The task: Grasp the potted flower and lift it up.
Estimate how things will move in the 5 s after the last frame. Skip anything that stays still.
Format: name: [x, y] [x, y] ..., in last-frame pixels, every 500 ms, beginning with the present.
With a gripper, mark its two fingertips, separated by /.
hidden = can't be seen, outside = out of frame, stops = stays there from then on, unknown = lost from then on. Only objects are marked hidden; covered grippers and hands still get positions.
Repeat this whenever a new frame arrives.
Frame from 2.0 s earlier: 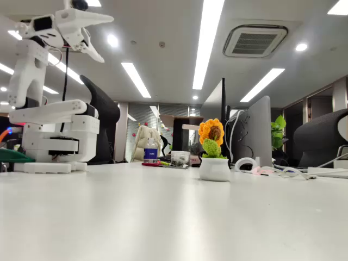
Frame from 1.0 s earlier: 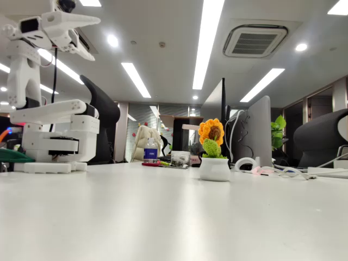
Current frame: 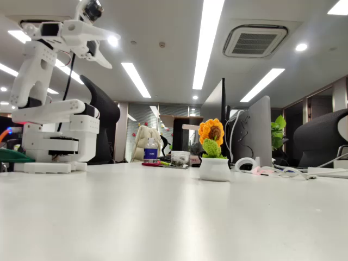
gripper: [114, 39]/[130, 57] [141, 42]/[153, 68] [160, 64]/[166, 85] [174, 80]/[175, 98] [197, 89]/[192, 107] [215, 99]/[208, 116] [218, 120]/[208, 132] [222, 125]/[210, 136] [222, 129]/[210, 138] [221, 135]/[210, 143] [221, 138]/[210, 144]

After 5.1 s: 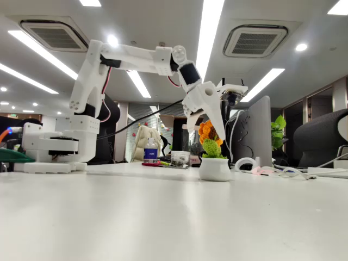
crocheted orange flower in white pot: [214, 151] [214, 151] [216, 151] [211, 118] [190, 69] [139, 33] [119, 29] [115, 30] [114, 33] stops
gripper: [222, 139]/[211, 145] [224, 145]/[217, 148] [225, 147]/[225, 147] [223, 123]/[223, 123] [196, 45]/[196, 46] [138, 13]/[138, 13] [114, 18]/[114, 18] [110, 19]/[111, 20] [110, 21]/[111, 22] stops

